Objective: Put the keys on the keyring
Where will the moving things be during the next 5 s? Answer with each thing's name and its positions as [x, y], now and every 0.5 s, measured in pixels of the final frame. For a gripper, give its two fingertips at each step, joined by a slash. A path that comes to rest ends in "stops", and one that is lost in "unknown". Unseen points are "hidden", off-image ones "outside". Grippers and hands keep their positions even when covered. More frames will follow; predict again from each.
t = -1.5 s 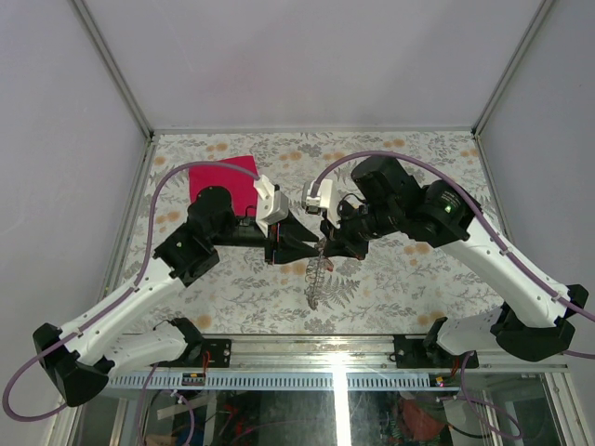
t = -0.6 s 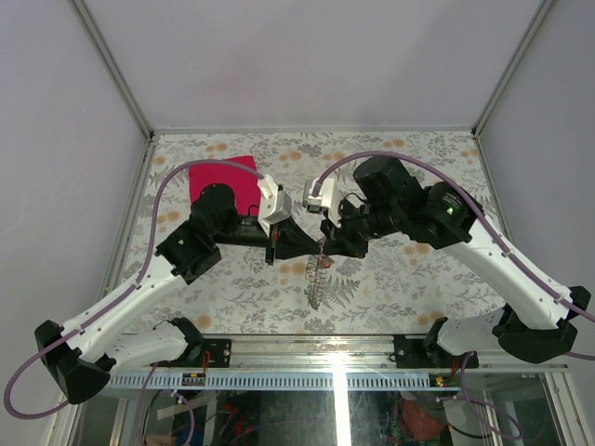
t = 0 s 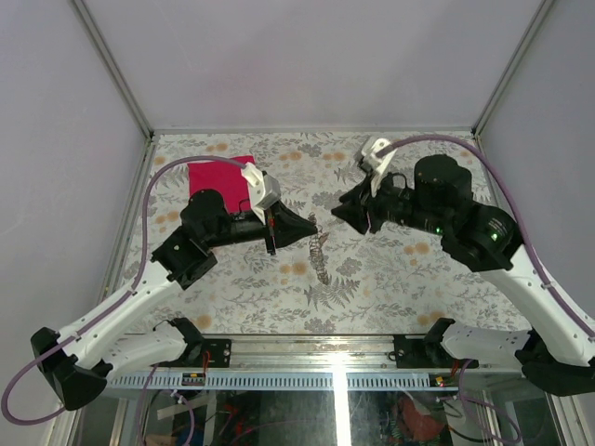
large metal keyring with loops: [317, 249] [314, 247] [310, 245] [310, 244] [312, 242] [306, 244] [312, 243] [313, 248] [313, 256] stops
key with red tag: [323, 238] [320, 233] [317, 228] [316, 227] [318, 228] [315, 231] [317, 231] [318, 236] [319, 244] [322, 246] [322, 248]
robot's left gripper: [318, 228]/[318, 228] [310, 215]/[310, 215] [310, 216]/[310, 216] [311, 216]/[311, 216] [312, 216]/[312, 216] [311, 217]/[311, 217] [311, 217]/[311, 217] [314, 227]/[314, 227] [316, 233]/[316, 233] stops
robot's right gripper: [332, 210]/[339, 199] [327, 211]/[333, 202] [319, 212]/[323, 202] [315, 216]/[318, 208] [313, 219]/[314, 216] [311, 226]/[313, 221] [323, 225]/[328, 213] [322, 232]/[326, 218] [320, 237]/[321, 227] [316, 239]/[316, 234] [317, 236]/[317, 236]

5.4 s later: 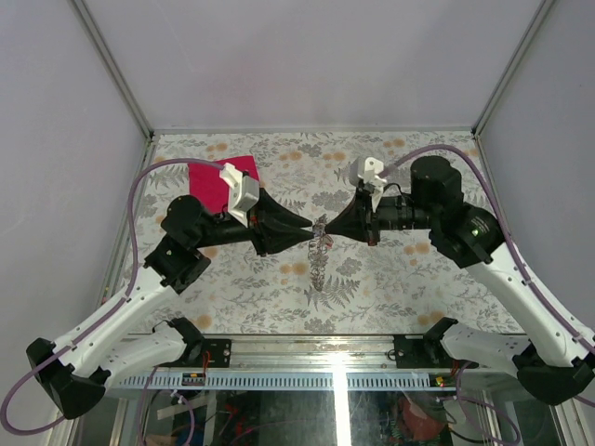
large metal keyring with loops: [319, 254] [325, 255] [331, 255] [336, 256] [330, 261] [323, 255] [321, 252] [321, 248] [321, 245] [319, 247] [316, 250]
key with blue tag: hidden hidden hidden hidden [303, 249] hidden hidden hidden hidden hidden [303, 235]
robot's left gripper: [314, 224]/[315, 232] [317, 222]/[319, 231] [318, 226]/[319, 235] [323, 231]/[324, 240] [326, 232]/[328, 237] [327, 232]/[327, 232] [325, 234]/[325, 234] [322, 229]/[322, 229] [319, 222]/[319, 222] stops
robot's right gripper: [325, 228]/[325, 228] [332, 244]/[332, 244] [332, 238]/[332, 238] [330, 227]/[330, 227] [327, 225]/[327, 225] [328, 224]/[328, 224] [337, 218]/[337, 218] [334, 223]/[343, 211] [318, 224]/[327, 215] [316, 221]/[323, 215] [321, 217]/[321, 217]

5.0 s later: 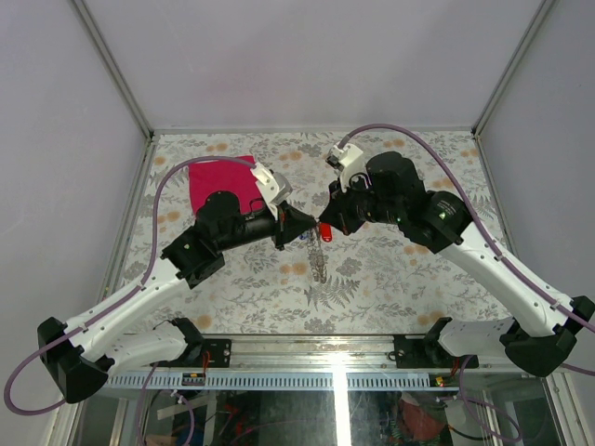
large metal keyring with loops: [316, 250] [318, 252] [320, 255] [321, 256] [322, 255] [324, 254] [325, 253] [319, 254] [317, 258] [320, 260] [327, 261]
key with red tag: [325, 230] [324, 232] [323, 233] [324, 239] [324, 239] [323, 239] [324, 238] [322, 240] [322, 243] [323, 247] [323, 248]
robot's left gripper: [318, 222]/[318, 222] [318, 223]/[318, 223] [316, 227]/[316, 227] [317, 225]/[317, 225] [317, 227]/[317, 227] [320, 226]/[320, 226] [324, 229]/[324, 229] [321, 233]/[321, 233] [321, 236]/[321, 236] stops
robot's right gripper: [321, 217]/[321, 217] [323, 219]/[323, 219] [321, 226]/[323, 224] [332, 221]/[334, 220] [331, 223]/[335, 219] [346, 227]/[355, 217] [351, 236]/[364, 222] [344, 240]/[358, 229] [334, 249]/[342, 237] [326, 260]/[327, 250] [324, 264]/[323, 251]

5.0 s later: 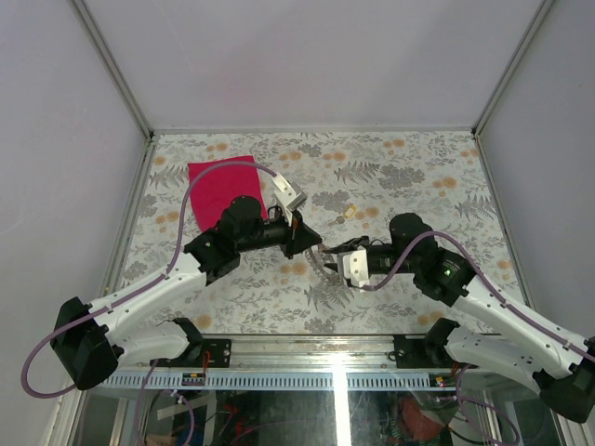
large metal keyring with loops: [327, 261] [327, 256] [327, 255] [331, 259] [329, 270] [318, 272] [323, 261] [327, 266] [332, 266] [321, 262] [325, 257]
key with red tag: [323, 248] [323, 247] [325, 246] [327, 245] [330, 251] [332, 263] hidden hidden [315, 249] [323, 244] [325, 243]
key with blue tag: hidden hidden [296, 259] [300, 263] [305, 267] hidden hidden hidden [312, 260] [316, 252] hidden
robot's left gripper: [323, 240]/[323, 240] [323, 240]/[323, 240] [323, 240]/[323, 240] [323, 240]/[323, 240] [324, 237]/[325, 238] [313, 226]/[317, 232] [312, 233]/[315, 240] [318, 233]/[320, 241] [319, 227]/[321, 236] [322, 228]/[324, 238] [326, 231]/[327, 239]
robot's right gripper: [325, 264]/[323, 252] [330, 264]/[328, 256] [332, 259]/[330, 250] [330, 247]/[330, 247] [322, 246]/[322, 246] [320, 249]/[320, 249] [323, 238]/[323, 238] [322, 233]/[322, 233] [321, 229]/[321, 229] stops

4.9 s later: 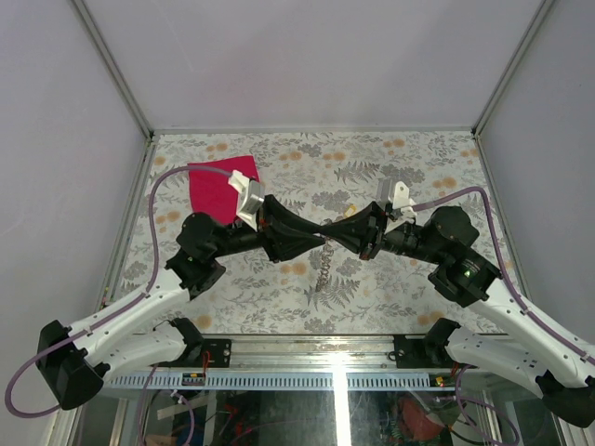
large metal keyring with loops: [325, 256] [325, 260] [324, 263] [324, 266] [324, 272] [325, 276] [317, 272] [314, 267] [318, 256] [324, 249] [324, 251]
key with red tag: [325, 242] [322, 245] [318, 248] [314, 251] [314, 256] [314, 258] [303, 254] [299, 249] [305, 239] [313, 234] [316, 237]
key with blue tag: hidden hidden hidden [308, 254] [308, 260] [308, 262] [300, 261] [293, 256] [299, 248] [309, 242] [312, 242]
robot's left gripper: [325, 230]/[326, 238] [328, 237]/[328, 237] [324, 237]/[324, 237] [322, 242]/[322, 242] [322, 250]/[322, 250] [322, 254]/[322, 254] [304, 233]/[305, 238] [306, 233]/[306, 236] [302, 233]/[303, 237] [293, 210]/[307, 237] [300, 199]/[319, 234]
robot's right gripper: [320, 227]/[320, 227] [320, 227]/[320, 227] [336, 237]/[339, 225] [330, 246]/[331, 237] [325, 250]/[326, 241] [321, 249]/[321, 249] [317, 247]/[317, 247] [311, 238]/[311, 238] [315, 229]/[315, 229] [321, 218]/[321, 218] [318, 217]/[318, 217]

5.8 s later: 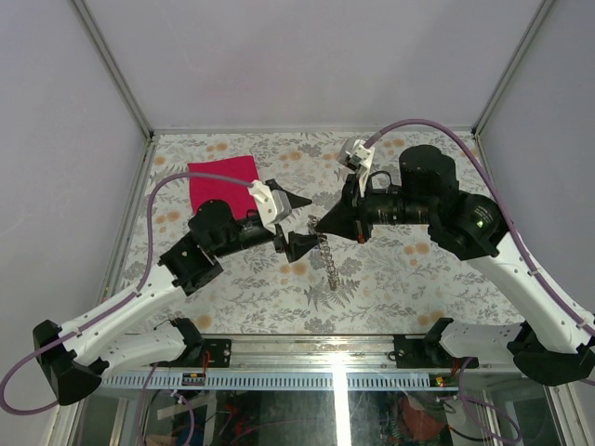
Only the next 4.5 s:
large metal keyring with loops: [324, 253] [324, 257] [322, 264] [320, 270] [320, 274] [322, 274] [323, 274] [325, 273] [324, 271] [310, 269]
key with red tag: [321, 241] [322, 240] [324, 241] [325, 248] [324, 252] [326, 252] [328, 250] [328, 249] [322, 250] [311, 255]
key with blue tag: [316, 243] [318, 250] [317, 256] [316, 261] [316, 266] [318, 267] [320, 263] [323, 261] [322, 262] [304, 262]
robot's left gripper: [315, 204]/[328, 236] [323, 219]/[327, 234] [328, 229]/[330, 240] [327, 238]/[329, 249] [328, 245]/[329, 256] [327, 245]/[329, 256] [329, 240]/[331, 251] [328, 241]/[330, 252] [323, 233]/[327, 250] [308, 226]/[313, 248]
robot's right gripper: [317, 226]/[317, 226] [317, 226]/[317, 226] [322, 225]/[322, 225] [325, 237]/[325, 237] [317, 239]/[317, 239] [316, 241]/[316, 241] [321, 235]/[321, 235] [313, 233]/[313, 233] [313, 233]/[313, 233] [319, 233]/[319, 233]

